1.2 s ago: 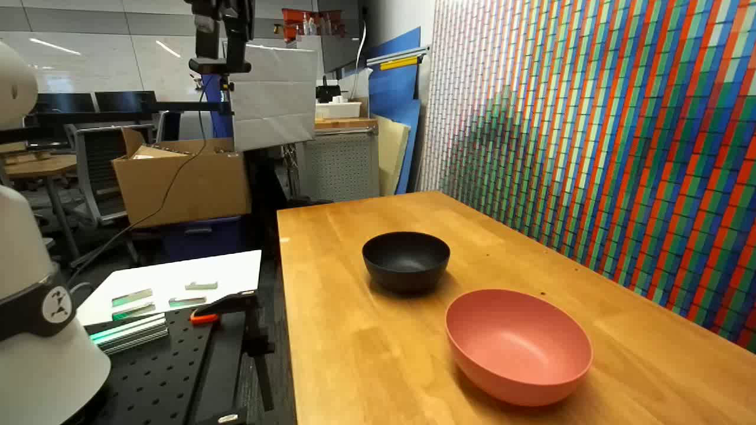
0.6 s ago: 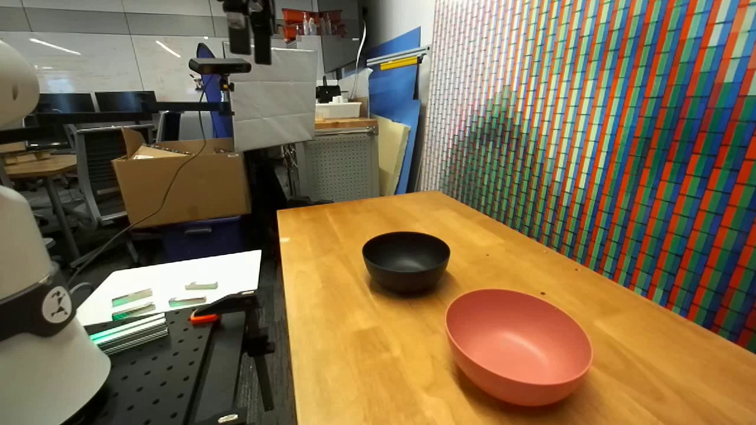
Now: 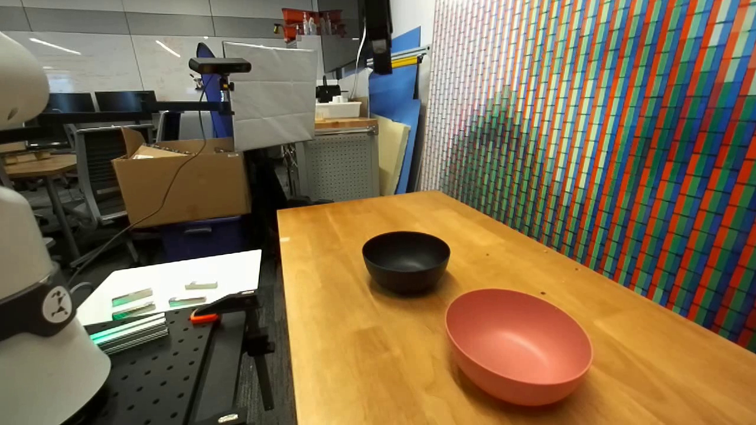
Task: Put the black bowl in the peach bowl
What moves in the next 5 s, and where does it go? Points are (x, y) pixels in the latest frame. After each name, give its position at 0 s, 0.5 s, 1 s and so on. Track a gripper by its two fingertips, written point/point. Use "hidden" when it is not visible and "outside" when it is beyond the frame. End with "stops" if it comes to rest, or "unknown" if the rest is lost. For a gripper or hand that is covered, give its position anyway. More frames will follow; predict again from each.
black bowl: (406, 261) (406, 261) (406, 261) (406, 261) (406, 261) (406, 261) (427, 257) (441, 254) (454, 249) (470, 245) (496, 243)
gripper: (386, 75)/(388, 77) (426, 149)/(424, 150) (435, 203)/(433, 200) (432, 219)/(431, 216) (412, 244)/(410, 239) (424, 286)/(427, 272) (426, 291)/(432, 282) (433, 279)/(435, 276) (442, 257)/(443, 256) (446, 256)/(448, 255) (465, 250)/(467, 249)

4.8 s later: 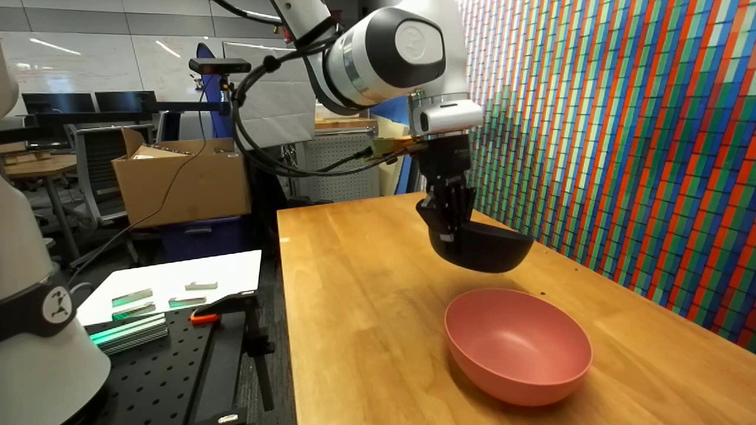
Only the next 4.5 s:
black bowl: (480, 246) (508, 256) (518, 282) (529, 291) (523, 309) (516, 327) (513, 335) stops
gripper: (454, 255)/(456, 254) (467, 261)/(470, 260) (451, 302)/(455, 300) (462, 296)/(466, 294) (441, 303)/(481, 286) (419, 291)/(479, 266) (397, 213)/(430, 200) (417, 157)/(428, 155) (462, 147)/(447, 150) (518, 112)/(475, 122)

